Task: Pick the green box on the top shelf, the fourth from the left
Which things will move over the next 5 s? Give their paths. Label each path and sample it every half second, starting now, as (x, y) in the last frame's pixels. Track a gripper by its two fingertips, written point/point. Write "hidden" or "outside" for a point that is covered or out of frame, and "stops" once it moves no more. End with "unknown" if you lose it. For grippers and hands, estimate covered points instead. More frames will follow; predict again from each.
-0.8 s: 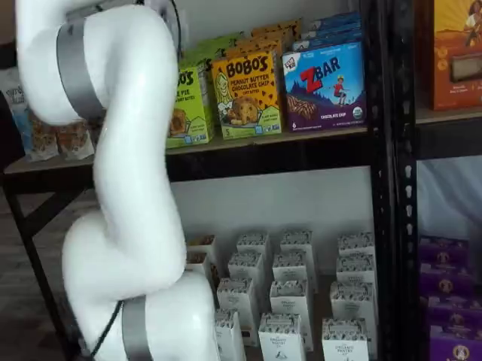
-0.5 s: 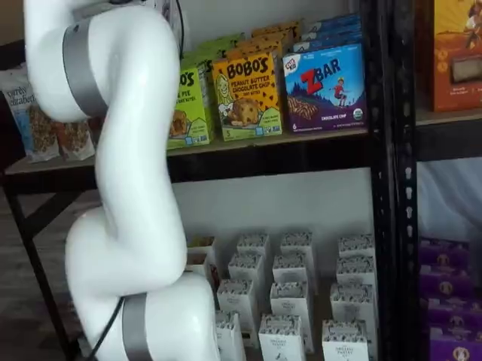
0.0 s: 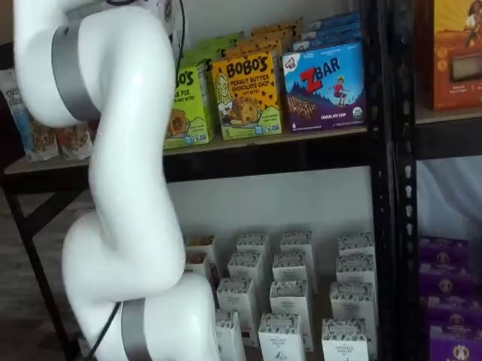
robot gripper: (134, 58)/(155, 53) (134, 67)/(155, 62) (143, 68)/(164, 63) (147, 72)/(168, 67) (151, 74)/(172, 69) (151, 74)/(172, 69) (152, 81)/(173, 75) (153, 86)/(172, 81) (156, 86)/(169, 82) stops

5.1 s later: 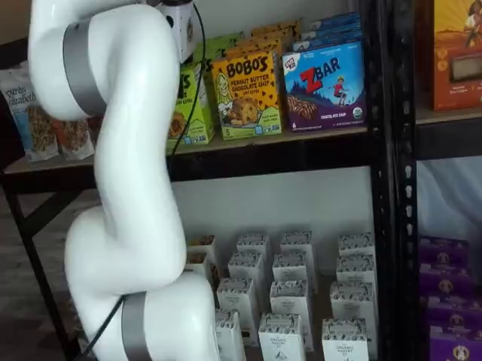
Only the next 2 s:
green Bobo's oat bites box: (179, 106) (178, 106) (178, 106) (171, 104) (166, 102)
robot gripper: (157, 86)/(168, 82) (157, 86)/(167, 82) (157, 86)/(167, 82) (150, 83)/(161, 79) (146, 81)/(157, 77)

